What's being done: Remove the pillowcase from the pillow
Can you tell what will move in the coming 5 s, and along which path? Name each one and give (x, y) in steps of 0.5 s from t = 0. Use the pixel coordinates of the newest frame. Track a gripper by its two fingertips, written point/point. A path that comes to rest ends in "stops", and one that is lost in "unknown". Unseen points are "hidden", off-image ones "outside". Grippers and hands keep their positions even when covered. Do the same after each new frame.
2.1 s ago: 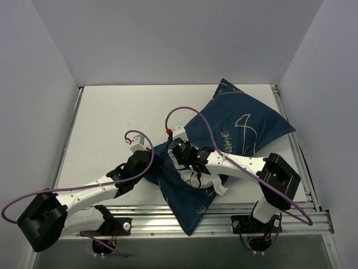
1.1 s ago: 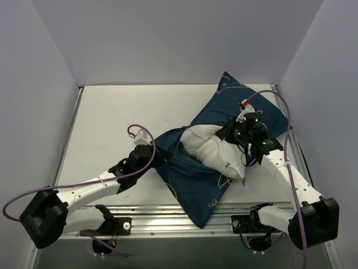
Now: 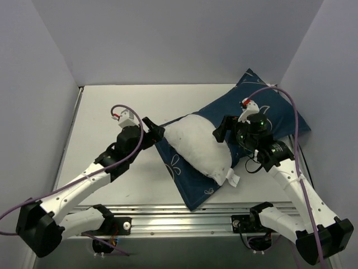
white pillow: (226, 131) (226, 131) (219, 132) (197, 138) (198, 140) (199, 141) (195, 141) (187, 140) (187, 142) (192, 133) (192, 134)
navy embroidered pillowcase: (233, 131) (233, 131) (227, 131) (209, 135) (207, 137) (206, 138) (207, 136) (208, 134) (209, 137) (212, 131) (212, 132)
robot's left gripper: (149, 136)/(164, 128) (180, 150)/(196, 146) (178, 149)/(178, 149) (137, 153)/(154, 147) (164, 145)/(181, 142) (172, 154)/(184, 151) (177, 149)/(178, 149) (159, 138)/(159, 138) (162, 144)/(162, 144) (170, 125)/(170, 125) (173, 126)/(173, 126)
robot's right gripper: (214, 133)/(228, 134) (221, 135)/(241, 138) (216, 141)/(235, 143) (203, 146)/(222, 144) (198, 146)/(217, 143) (193, 148)/(212, 143) (205, 143)/(207, 142) (221, 125)/(221, 125) (204, 132)/(217, 132) (206, 153)/(217, 152) (192, 165)/(202, 163)

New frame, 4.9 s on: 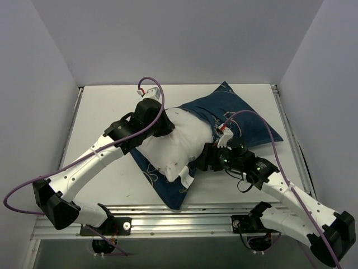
white pillow: (193, 133) (185, 137) (179, 146) (181, 160) (179, 159) (177, 159) (176, 157) (176, 154) (173, 153) (167, 153) (159, 150)
navy embroidered pillowcase: (213, 131) (209, 135) (204, 135) (200, 129) (202, 129) (203, 128) (206, 127) (212, 126) (218, 127) (222, 130) (221, 128)
robot's left gripper: (173, 126)/(173, 126) (159, 126)/(159, 126) (148, 139)/(148, 139) (157, 176)/(173, 178) (137, 139)/(155, 136) (153, 146)/(160, 144) (160, 129)/(160, 129) (165, 132)/(166, 132) (159, 130)/(159, 130) (140, 137)/(140, 137) (138, 128)/(157, 131)
robot's right gripper: (194, 164)/(203, 163) (207, 162)/(207, 162) (221, 154)/(223, 155) (207, 135)/(221, 134) (198, 145)/(213, 143) (198, 144)/(212, 143) (191, 135)/(207, 131) (175, 127)/(188, 122) (210, 112)/(210, 112) (233, 112)/(233, 112) (206, 113)/(221, 113)

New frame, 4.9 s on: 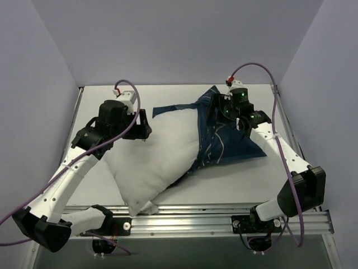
white pillow: (159, 150) (158, 149) (158, 149) (158, 150) (158, 149) (138, 148) (112, 150) (115, 131) (124, 132) (133, 136) (133, 135)
navy embroidered pillowcase: (221, 128) (218, 126) (217, 125) (218, 126) (215, 126) (226, 125) (247, 126) (262, 111) (243, 131) (221, 153) (220, 158)
robot's left gripper: (134, 129)/(151, 131) (163, 138)/(181, 149) (172, 147)/(188, 158) (180, 153)/(180, 153) (177, 149)/(177, 149) (152, 128)/(152, 128) (106, 130)/(106, 130) (105, 114)/(105, 114) (115, 109)/(121, 108) (91, 127)/(113, 121) (75, 154)/(98, 147)
robot's right gripper: (207, 112)/(220, 113) (215, 127)/(234, 127) (209, 148)/(226, 148) (197, 156)/(212, 155) (206, 152)/(206, 152) (239, 119)/(239, 119) (281, 87)/(281, 87) (287, 64)/(287, 64) (247, 96)/(247, 96) (215, 166)/(215, 166) (213, 158)/(229, 156)

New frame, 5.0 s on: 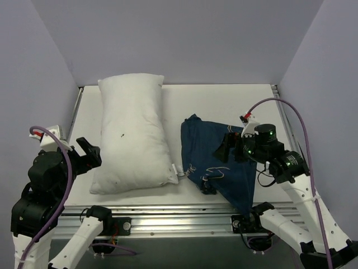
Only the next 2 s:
robot's left gripper: (74, 155)/(98, 148) (53, 164)/(78, 155) (20, 178)/(48, 166) (10, 184)/(37, 170) (15, 181)/(42, 167)
robot's right gripper: (214, 155)/(230, 153) (253, 120)/(277, 124) (312, 137)/(341, 150) (318, 143)/(346, 156) (316, 142)/(343, 155)

